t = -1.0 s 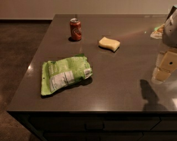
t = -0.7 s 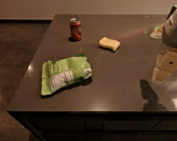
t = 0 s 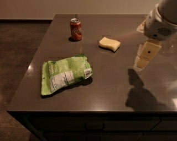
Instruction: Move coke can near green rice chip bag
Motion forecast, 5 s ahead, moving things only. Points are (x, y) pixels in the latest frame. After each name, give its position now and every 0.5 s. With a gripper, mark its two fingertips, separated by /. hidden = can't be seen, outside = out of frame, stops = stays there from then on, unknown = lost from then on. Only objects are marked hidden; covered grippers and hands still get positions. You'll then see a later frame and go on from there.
robot gripper: (137, 69)/(137, 61) (122, 62)/(124, 53) (109, 54)/(111, 46) (98, 47)/(101, 39) (89, 41)/(93, 34) (82, 38)/(86, 31) (75, 36)/(80, 29) (70, 33)/(77, 27) (69, 33)/(75, 26) (71, 31)/(74, 27) (70, 29)/(73, 26)

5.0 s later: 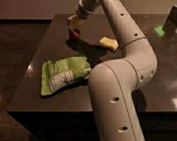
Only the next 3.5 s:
red coke can: (74, 28) (77, 30) (79, 33) (80, 38) (80, 43) (80, 47) stops
robot gripper: (70, 29)/(73, 26) (74, 31)/(77, 28) (77, 34)/(80, 29) (78, 40)/(80, 36) (78, 46)/(81, 42) (78, 51)/(81, 45) (76, 53)/(81, 45) (76, 55)/(81, 44)

